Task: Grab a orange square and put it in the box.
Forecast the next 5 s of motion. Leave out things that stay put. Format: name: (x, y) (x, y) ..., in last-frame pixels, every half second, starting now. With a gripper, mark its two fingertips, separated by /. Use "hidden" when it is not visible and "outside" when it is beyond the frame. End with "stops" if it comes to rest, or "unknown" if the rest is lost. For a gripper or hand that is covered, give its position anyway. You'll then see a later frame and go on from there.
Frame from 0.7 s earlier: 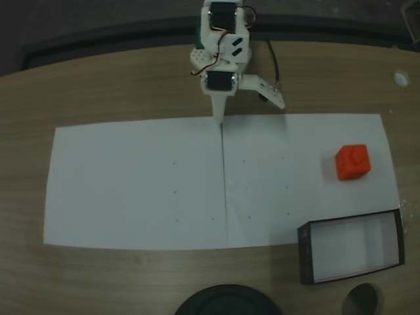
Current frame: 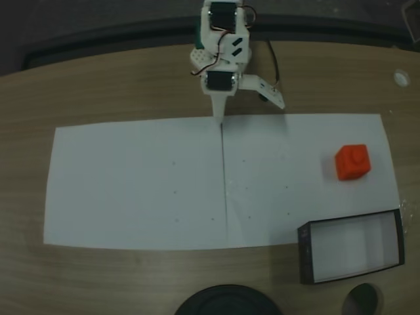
gripper: (218, 135)/(218, 135) (248, 119)/(247, 122) (306, 112)/(288, 109) (343, 133)/(313, 112) (384, 158)/(349, 138) (364, 154)/(333, 128) (376, 155)/(344, 131) (368, 168)/(338, 140) (373, 126)/(339, 105) (379, 163)/(348, 137) (376, 169)/(349, 145)

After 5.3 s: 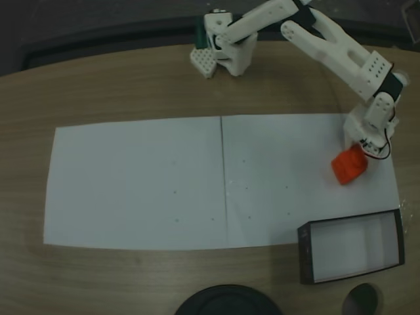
orange block: (349, 165) (372, 174) (409, 217) (382, 237) (368, 236) (360, 238) (364, 245) (369, 250) stops
gripper: (380, 172)/(366, 160) (401, 180)/(385, 170) outside (409, 237)/(398, 233) (400, 241)/(387, 233) (399, 240)/(376, 225) (369, 243)/(368, 242) outside outside outside (221, 109)/(221, 109)

